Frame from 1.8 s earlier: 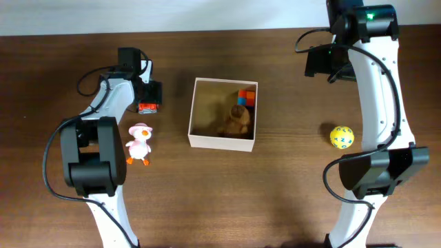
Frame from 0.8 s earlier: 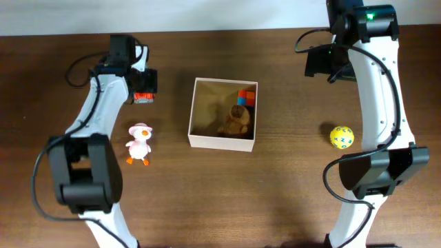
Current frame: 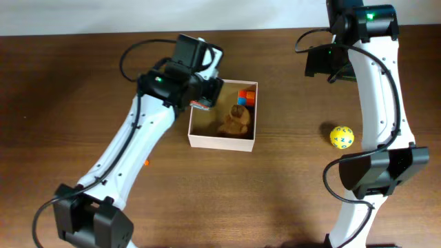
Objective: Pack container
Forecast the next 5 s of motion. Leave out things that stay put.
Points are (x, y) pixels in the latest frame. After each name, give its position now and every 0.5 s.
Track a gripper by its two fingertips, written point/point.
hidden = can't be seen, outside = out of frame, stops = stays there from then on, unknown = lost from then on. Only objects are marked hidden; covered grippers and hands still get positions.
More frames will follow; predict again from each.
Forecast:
red and grey toy truck: (206, 93) (210, 101) (213, 105) (212, 103) (212, 103) (213, 105) stops
robot's left gripper: (198, 79)/(219, 88) (204, 89)/(224, 97) (206, 97)/(224, 103) (202, 95)/(221, 100) (202, 95)/(221, 100) (201, 94)/(222, 100) (201, 94)/(219, 98) (209, 94)/(221, 97) (222, 99)/(231, 101) (225, 100)/(231, 101) (225, 103)/(230, 104)

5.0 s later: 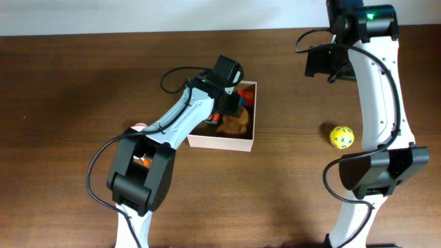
red and grey toy truck: (215, 107) hidden hidden hidden (206, 104) (207, 103) (207, 103) (207, 103) (207, 103) (207, 103) hidden
toy duck with pink hat: (139, 143) (139, 143) (139, 143) hidden hidden hidden (140, 144) (142, 144) (154, 123) (192, 104) (214, 113)
robot's left gripper: (225, 103)/(230, 104) (220, 105)/(224, 106) (220, 103)/(225, 105) (220, 85)/(236, 91) (144, 69)/(165, 70) (131, 109)/(150, 108) (133, 136)/(151, 135) (139, 147)/(146, 147) (147, 117)/(153, 116) (197, 97)/(199, 98) (213, 104)/(217, 107)

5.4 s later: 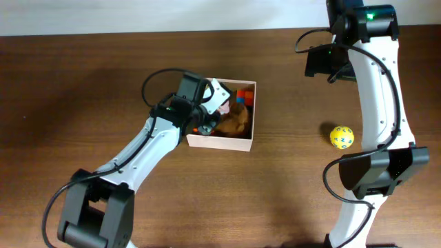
yellow ball with blue letters: (342, 137) (342, 137) (342, 137) (342, 137) (342, 137) (342, 137) (342, 137) (342, 137) (342, 138) (337, 133) (307, 99)
robot's left gripper: (211, 110)/(217, 116) (199, 115)/(214, 128) (159, 80)/(187, 84) (105, 93)/(143, 86) stops
robot's right gripper: (314, 74)/(352, 78) (314, 74)/(352, 78) (314, 74)/(352, 78) (314, 74)/(352, 78) (316, 80)/(355, 84) (342, 121)/(386, 130) (352, 125)/(386, 143) (335, 122)/(364, 138) (332, 128)/(358, 142) (341, 135)/(347, 138) (324, 99)/(331, 101)

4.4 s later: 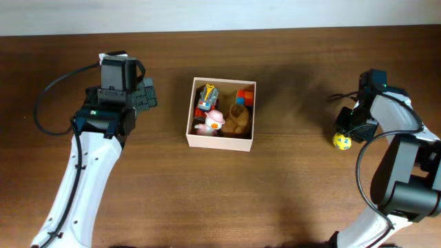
yellow ball with blue letters: (342, 139) (313, 106) (295, 86) hidden (227, 94) (226, 98) (225, 102) stops
robot's right gripper: (340, 134)/(348, 138) (335, 111)/(342, 113) (251, 73)/(259, 72) (227, 70)/(234, 68) (223, 85)/(230, 82) (211, 90)/(242, 79) (225, 88)/(232, 85) (223, 87)/(230, 85) (221, 93)/(228, 90) (221, 98)/(228, 96) (222, 99)/(229, 96)

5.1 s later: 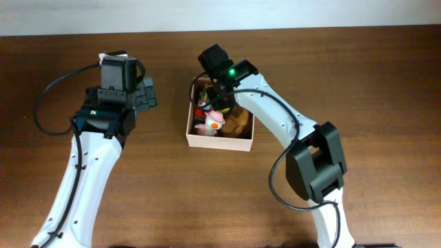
robot's right gripper: (223, 100)/(229, 98) (225, 99)/(231, 97) (225, 71)/(258, 62) (259, 55)/(294, 50) (259, 55)/(294, 50) (259, 55)/(294, 50) (281, 28)/(333, 22) outside (398, 166)/outside (347, 147)/(388, 157) (336, 145)/(374, 154)

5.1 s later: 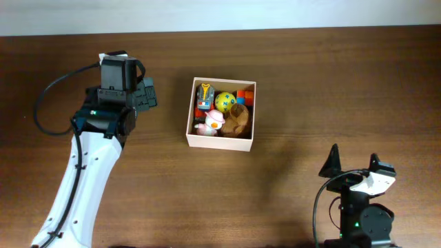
robot's left gripper: (105, 93)/(143, 87) (105, 94)/(143, 87) (105, 93)/(143, 87) (105, 93)/(143, 87) (105, 93)/(143, 87) (105, 93)/(143, 87) (76, 94)/(121, 82) (28, 170)/(79, 151) (69, 159)/(109, 144) (78, 163)/(115, 149) (83, 163)/(121, 151)
robot's right gripper: (335, 145)/(372, 154) (329, 148)/(364, 156) (320, 150)/(357, 151) (316, 151)/(353, 150) stops

